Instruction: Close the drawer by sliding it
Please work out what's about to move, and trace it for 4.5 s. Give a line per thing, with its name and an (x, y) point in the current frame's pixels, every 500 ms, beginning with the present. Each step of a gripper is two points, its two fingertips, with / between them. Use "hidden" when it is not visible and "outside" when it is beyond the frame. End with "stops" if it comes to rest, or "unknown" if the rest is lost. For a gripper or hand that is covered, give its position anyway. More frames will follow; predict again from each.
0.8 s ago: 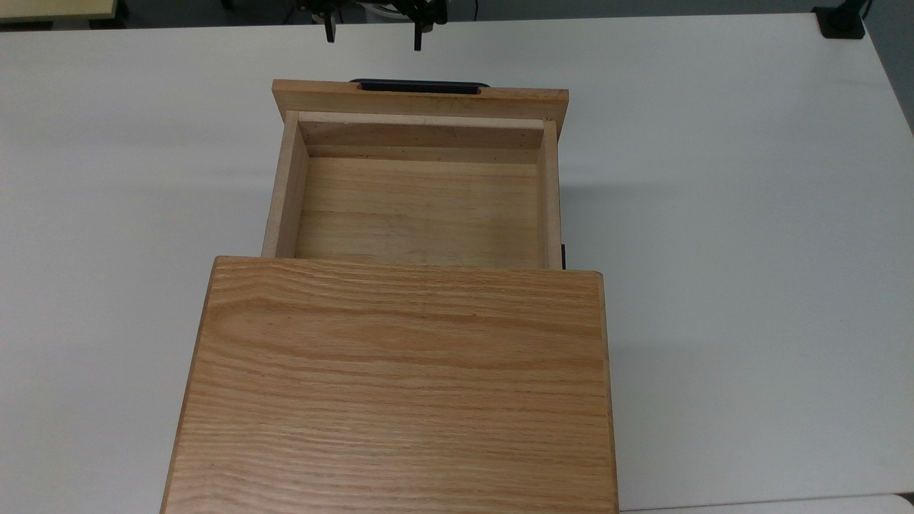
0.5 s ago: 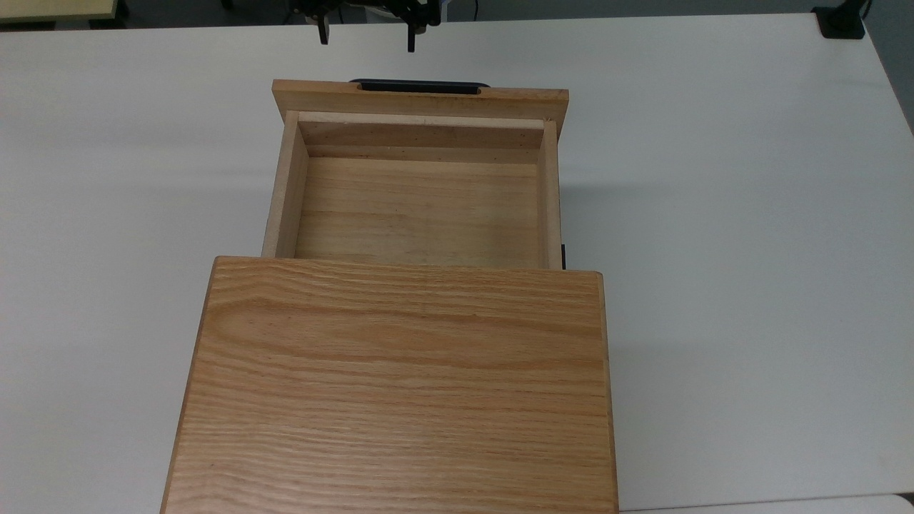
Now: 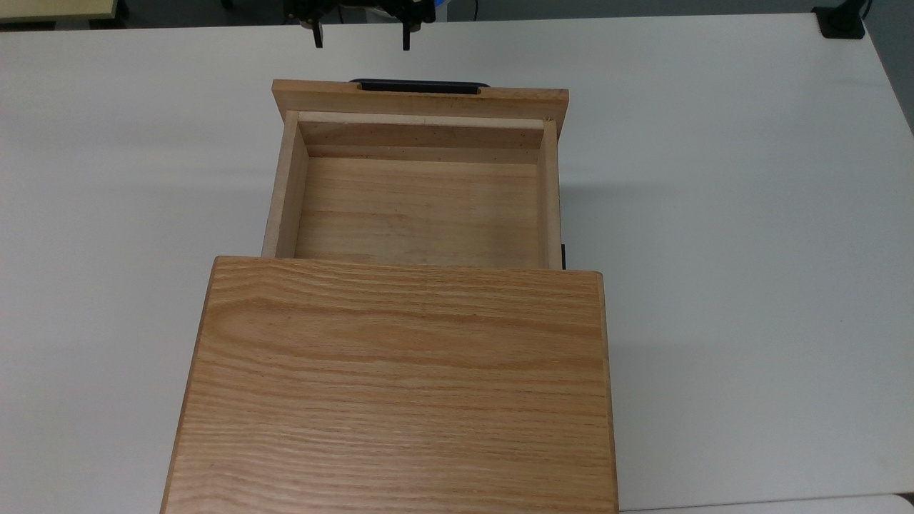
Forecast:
wooden drawer with black handle: (418, 197) (418, 197) (418, 197) (418, 197) (418, 197) (417, 221) (414, 264) (409, 332) (407, 370) (407, 373)
gripper: (326, 45)/(404, 47) (329, 57)/(406, 56) (331, 56)/(406, 56) (360, 59)/(383, 59) (404, 59)/(405, 59) (435, 99)/(435, 99) (428, 162)/(429, 162) (432, 243)/(433, 243) (438, 291)/(438, 291) (429, 254)/(430, 254)

